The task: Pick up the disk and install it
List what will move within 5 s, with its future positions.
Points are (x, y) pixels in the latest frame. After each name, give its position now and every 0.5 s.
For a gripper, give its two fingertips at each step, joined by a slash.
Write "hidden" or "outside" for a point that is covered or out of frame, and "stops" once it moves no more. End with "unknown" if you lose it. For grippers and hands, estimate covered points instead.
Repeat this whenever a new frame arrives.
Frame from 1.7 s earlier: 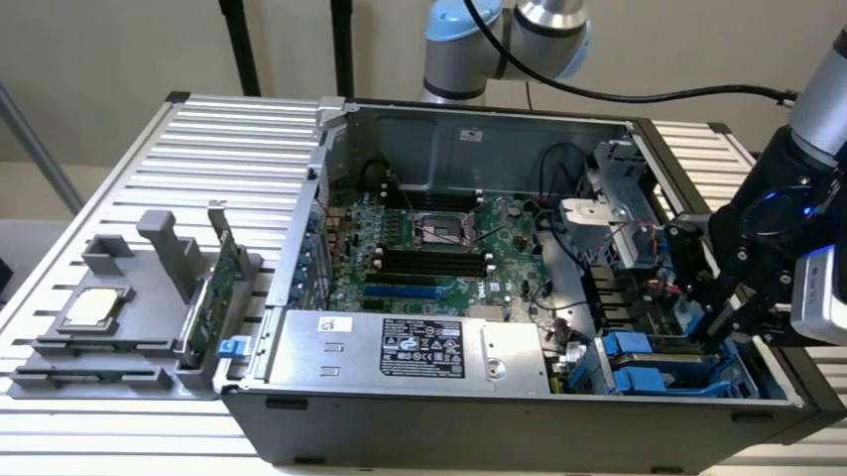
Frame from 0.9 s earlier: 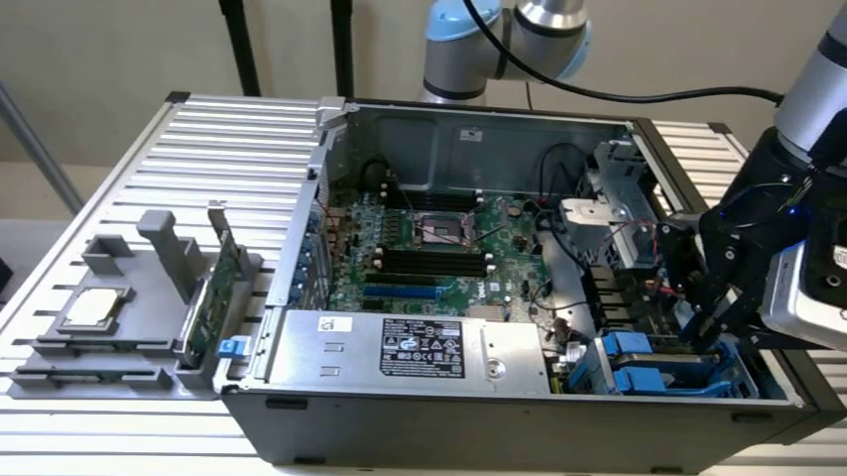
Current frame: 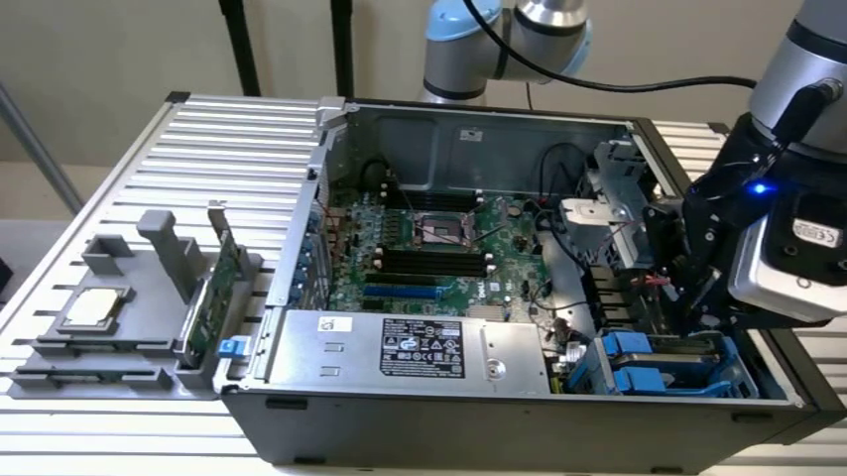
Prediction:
black robot gripper: (672, 331)/(666, 296) (666, 318)/(660, 288) (663, 310)/(656, 284) (663, 310)/(656, 287) (663, 311)/(656, 291) (662, 312)/(655, 294) (662, 313)/(656, 297) (663, 314)/(657, 299) (664, 315)/(658, 301) (666, 319)/(661, 305) (670, 325)/(664, 312)

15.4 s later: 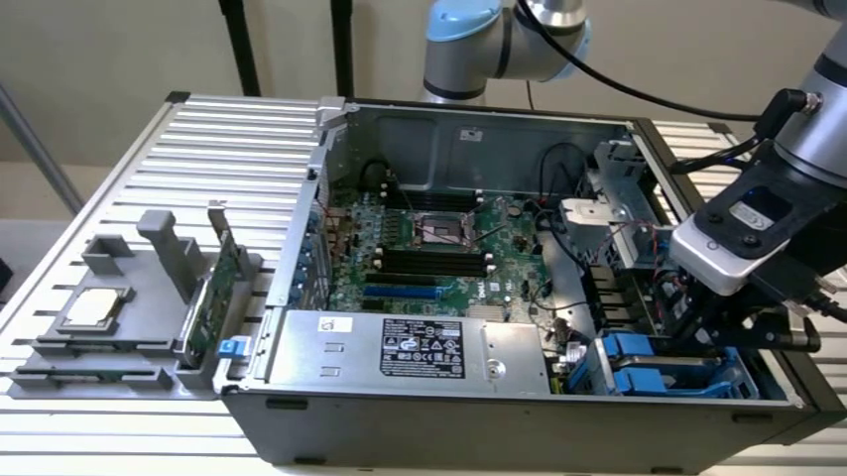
black robot gripper: (671, 348)/(666, 335) (670, 349)/(665, 335) (676, 345)/(670, 330) (687, 338)/(680, 320) (677, 337)/(671, 319) (668, 335)/(661, 319) (659, 333)/(652, 318) (651, 332)/(644, 317) (650, 329)/(644, 314) (648, 321)/(643, 307) (658, 306)/(651, 291)

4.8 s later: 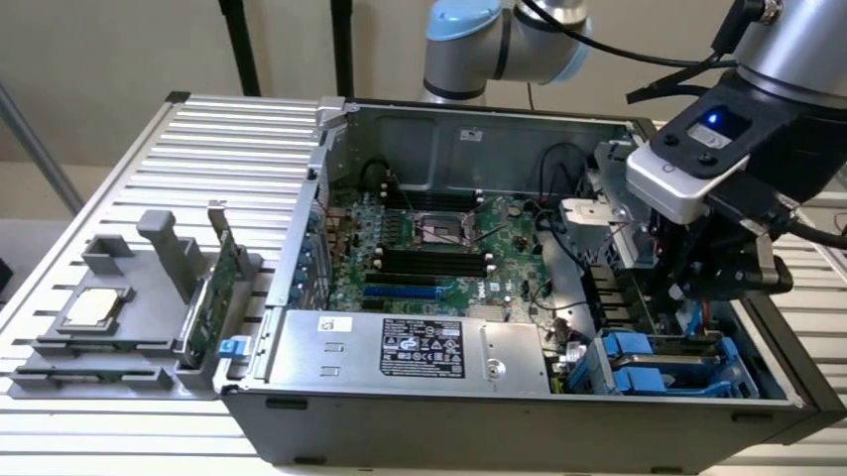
black robot gripper: (652, 311)/(646, 296) (666, 299)/(658, 283) (684, 295)/(673, 279) (692, 295)/(680, 279) (691, 299)/(679, 283) (691, 300)/(679, 285) (689, 304)/(678, 288) (685, 310)/(674, 294) (681, 316)/(671, 301) (678, 322)/(668, 307) (674, 328)/(664, 313)

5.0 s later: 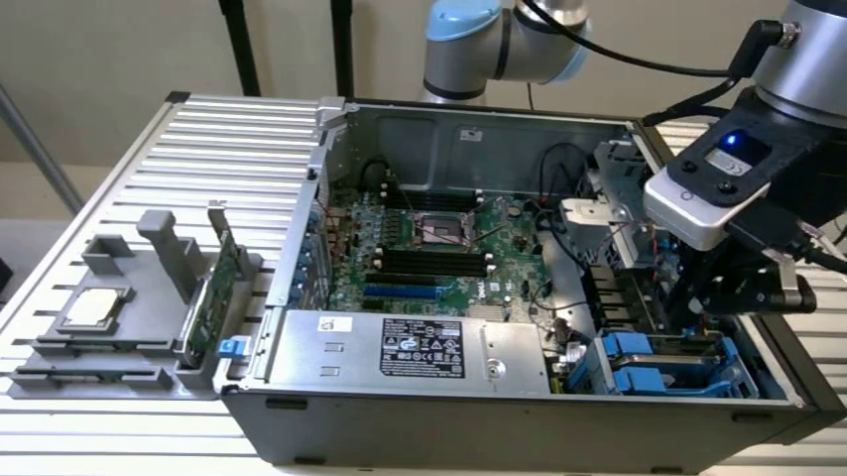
black robot gripper: (674, 328)/(664, 313) (671, 332)/(662, 318) (667, 336)/(660, 323) (664, 341)/(657, 327) stops

